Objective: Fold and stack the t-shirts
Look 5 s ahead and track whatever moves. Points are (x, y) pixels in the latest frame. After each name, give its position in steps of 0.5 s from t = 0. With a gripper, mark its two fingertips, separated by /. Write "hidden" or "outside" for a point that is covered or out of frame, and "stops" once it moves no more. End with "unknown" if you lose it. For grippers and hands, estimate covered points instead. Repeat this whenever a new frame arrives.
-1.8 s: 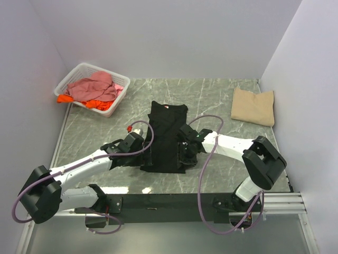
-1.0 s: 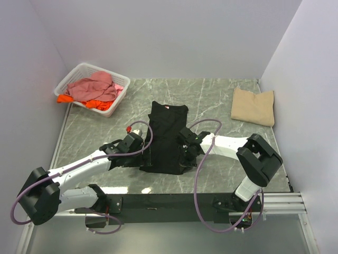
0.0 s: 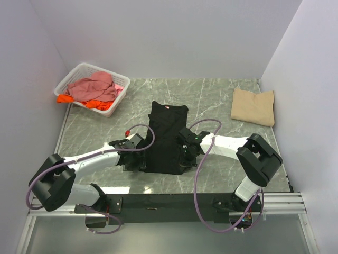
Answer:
black t-shirt: (166, 139) (166, 139) (166, 139) (167, 141) (172, 152) (175, 164) (177, 170) (178, 168) (178, 164) (178, 163) (177, 157)
robot's left gripper: (133, 169)/(144, 167) (136, 168)/(143, 167) (140, 169)/(144, 168) (144, 170)/(144, 170) (148, 180)/(148, 180) (152, 193)/(152, 193) (156, 190)/(156, 190) (154, 170)/(154, 170) (157, 156)/(157, 156) (158, 151)/(158, 151) (156, 145)/(156, 145)
robot's right gripper: (181, 172)/(181, 172) (182, 171)/(182, 171) (182, 171)/(182, 171) (185, 171)/(185, 171) (195, 183)/(195, 183) (202, 196)/(202, 196) (200, 195)/(200, 195) (198, 176)/(198, 176) (195, 159)/(195, 159) (195, 153)/(195, 153) (192, 147)/(192, 147)

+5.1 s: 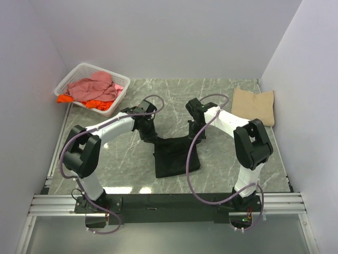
black t-shirt: (176, 156) (176, 156) (176, 156) (176, 156) (177, 156) (178, 157) (178, 157) (179, 157) (179, 158) (180, 154) (213, 124)
robot's left gripper: (155, 143)/(157, 142) (153, 131)/(168, 126) (176, 141)/(191, 138) (182, 145)/(196, 140) (180, 141)/(194, 137) (169, 136)/(184, 131) (160, 157)/(175, 153) (160, 160)/(174, 155) (160, 160)/(175, 155) (160, 154)/(175, 149) (148, 153)/(163, 147)
robot's right gripper: (192, 145)/(193, 146) (191, 132)/(201, 134) (188, 160)/(194, 161) (188, 170)/(193, 171) (186, 168)/(195, 170) (192, 152)/(202, 154) (193, 154)/(203, 156) (185, 152)/(196, 154) (175, 154)/(184, 155) (182, 153)/(182, 153) (216, 120)/(217, 120)

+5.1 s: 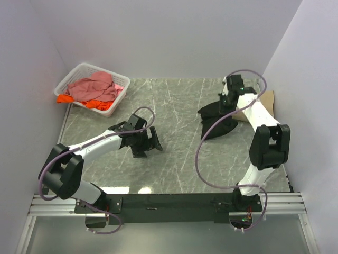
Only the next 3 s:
black t-shirt: (218, 120) (236, 104) (244, 100) (248, 102) (251, 104) stops
robot's left gripper: (147, 156)/(162, 149) (143, 163)/(158, 156) (141, 166)/(156, 159) (138, 169)/(154, 162) (137, 170)/(153, 163) (137, 167)/(153, 160) (134, 157)/(149, 150)
robot's right gripper: (220, 116)/(221, 116) (242, 100)/(244, 100) (250, 95)/(251, 96) (257, 99)/(259, 99) (254, 103)/(269, 107) (266, 81)/(284, 87) (228, 104)/(247, 108)

